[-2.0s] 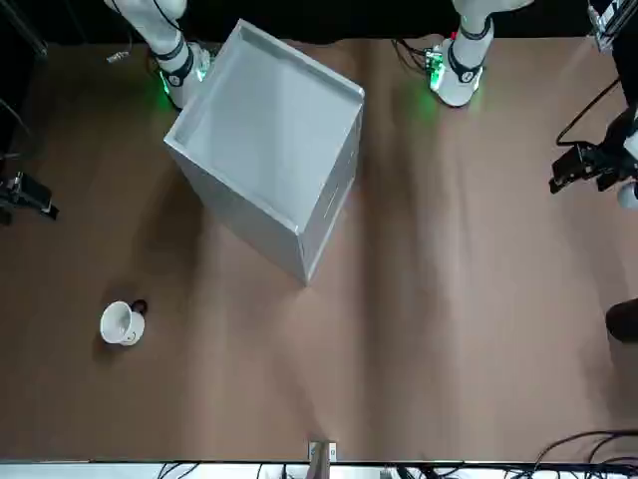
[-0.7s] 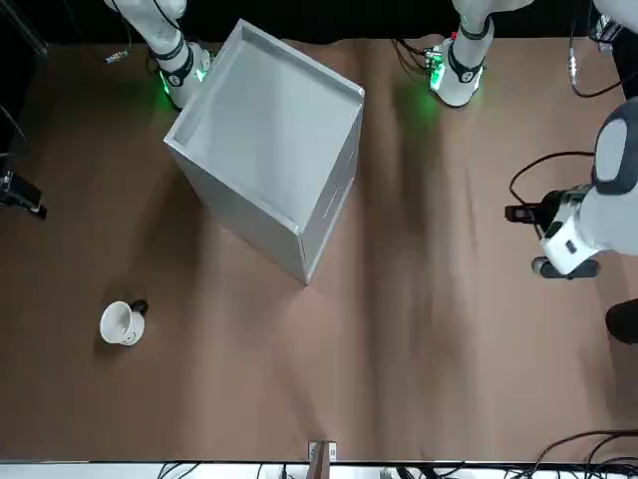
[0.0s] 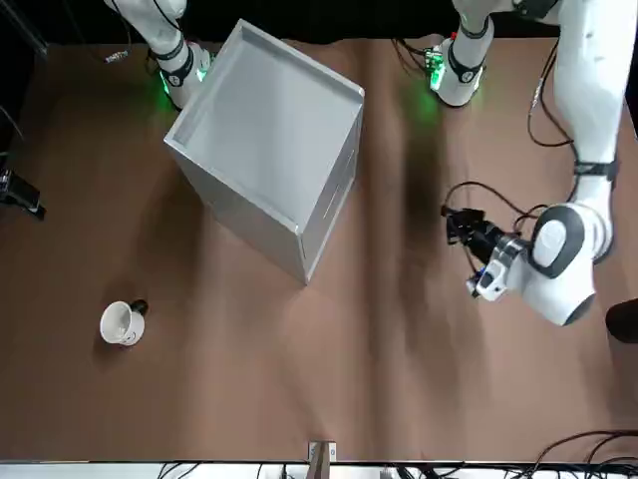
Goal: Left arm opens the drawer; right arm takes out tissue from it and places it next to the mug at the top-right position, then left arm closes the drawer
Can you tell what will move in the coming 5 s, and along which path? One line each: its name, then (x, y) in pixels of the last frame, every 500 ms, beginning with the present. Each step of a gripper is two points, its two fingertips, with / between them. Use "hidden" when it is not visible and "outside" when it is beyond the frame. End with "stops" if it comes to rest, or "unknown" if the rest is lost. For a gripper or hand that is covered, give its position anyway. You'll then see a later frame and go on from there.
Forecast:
right gripper: (449, 242)/(444, 209) (390, 257)/(386, 220) (370, 254)/(364, 216) (353, 249)/(345, 212) (350, 246)/(340, 209) (347, 241)/(338, 204) (343, 237)/(334, 200) (342, 235)/(334, 199) (336, 223)/(334, 198) (333, 208)/(334, 199) (332, 205)/(334, 199)

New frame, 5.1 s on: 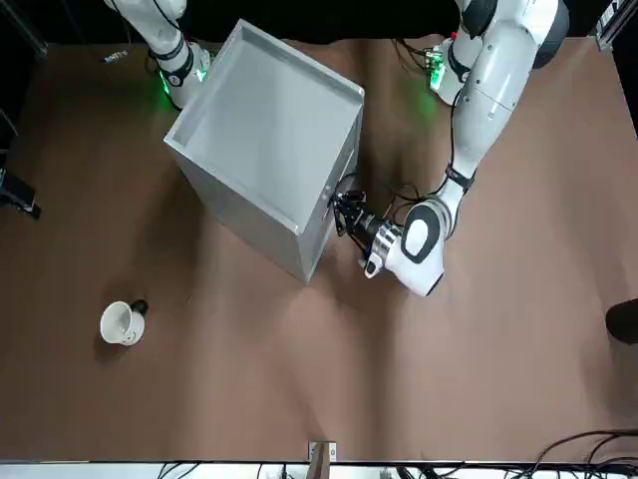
grey drawer with wooden interior: (300, 166) (300, 166) (301, 165) (304, 166) (317, 176) (341, 194) (357, 207) (368, 216) stops
green and yellow tissue pack: hidden hidden hidden hidden hidden (332, 208) (349, 222) (360, 232) stops
left gripper: (37, 220)/(41, 210) (36, 219)/(40, 209) (35, 219)/(39, 209) (35, 220)/(39, 210) (35, 220)/(39, 210) (39, 219)/(43, 209) (56, 219)/(59, 208) (79, 217)/(82, 206) (123, 212)/(126, 201) (182, 212)/(185, 199) (243, 218)/(248, 199)
right gripper: (332, 205)/(334, 199) (332, 205)/(334, 199) (332, 204)/(334, 198) (337, 203)/(339, 197) (352, 211)/(354, 205) (379, 231)/(381, 224) (410, 249)/(407, 236) (438, 264)/(432, 247) (463, 262)/(460, 246) (497, 252)/(496, 240) (534, 258)/(531, 247)

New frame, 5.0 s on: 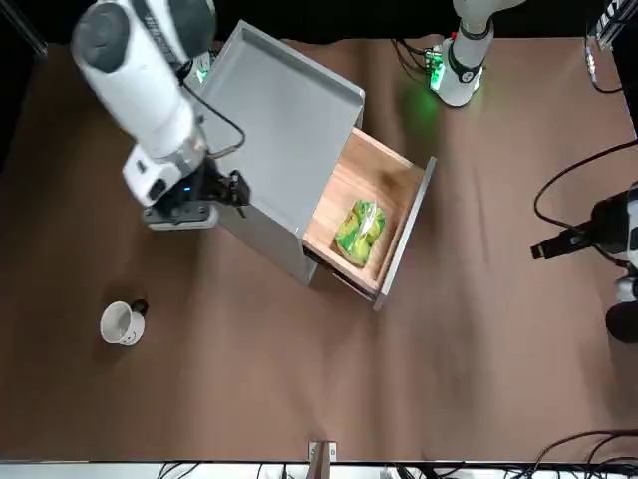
green and yellow tissue pack: (360, 232) (360, 232) (360, 232) (360, 232) (360, 232) (360, 232) (361, 233) (363, 237) (360, 237) (357, 237) (317, 237)
left gripper: (243, 218)/(248, 199) (290, 226)/(298, 209) (331, 227)/(341, 211) (356, 225)/(367, 211) (367, 222)/(388, 217) (351, 221)/(382, 234) (355, 224)/(379, 235) (365, 231)/(373, 232) (362, 231)/(370, 225) (359, 231)/(368, 219) (318, 231)/(326, 217)
right gripper: (534, 258)/(531, 247) (546, 244)/(543, 233) (529, 239)/(526, 229) (520, 226)/(517, 215) (518, 212)/(515, 202) (515, 213)/(513, 202) (515, 215)/(512, 205) (515, 218)/(512, 208) (520, 220)/(517, 210) (524, 223)/(522, 213) (516, 236)/(510, 222)

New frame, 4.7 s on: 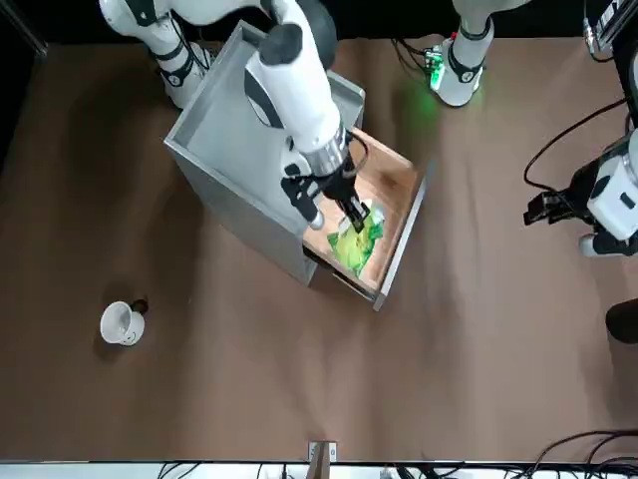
grey drawer with wooden interior: (368, 216) (368, 216) (368, 216) (368, 216) (357, 208) (332, 191) (317, 180) (307, 172) (300, 167) stops
green and yellow tissue pack: (356, 237) (283, 237) (210, 237) (155, 266) (129, 294) (150, 315) (170, 323) stops
left gripper: (358, 232)/(367, 216) (283, 231)/(290, 219) (207, 231)/(212, 223) (153, 264)/(156, 255) (129, 295)/(131, 285) (152, 315)/(152, 304) (170, 322)/(170, 312) (176, 324)/(176, 312) (170, 321)/(170, 308) (121, 296)/(122, 281) (53, 224)/(57, 213)
right gripper: (526, 225)/(524, 215) (506, 246)/(498, 228) (486, 268)/(472, 242) (450, 268)/(437, 239) (413, 261)/(402, 229) (382, 244)/(373, 210) (365, 232)/(356, 198) (350, 221)/(343, 187) (339, 214)/(333, 179) (339, 219)/(332, 183) (339, 223)/(332, 186)

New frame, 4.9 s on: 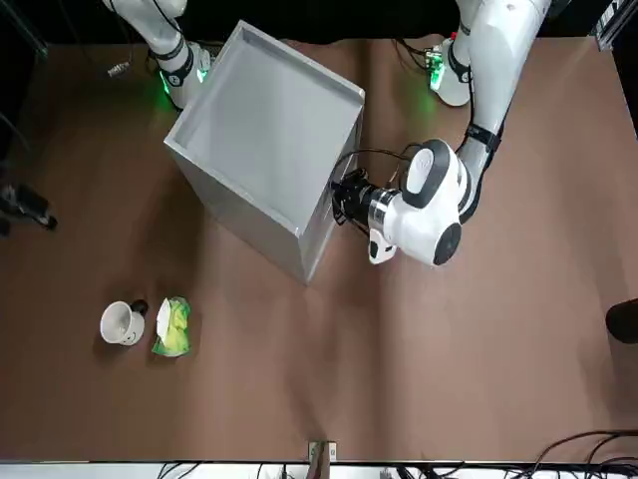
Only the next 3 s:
left gripper: (51, 231)/(56, 220) (57, 206)/(61, 194) (59, 197)/(63, 186) (60, 191)/(64, 180) (58, 192)/(62, 181) (50, 195)/(54, 185) (41, 198)/(45, 188)
right gripper: (339, 223)/(332, 186) (339, 223)/(332, 187) (373, 258)/(363, 224) (410, 288)/(399, 262) (453, 291)/(446, 278) (499, 266)/(496, 254) (530, 225)/(527, 214)

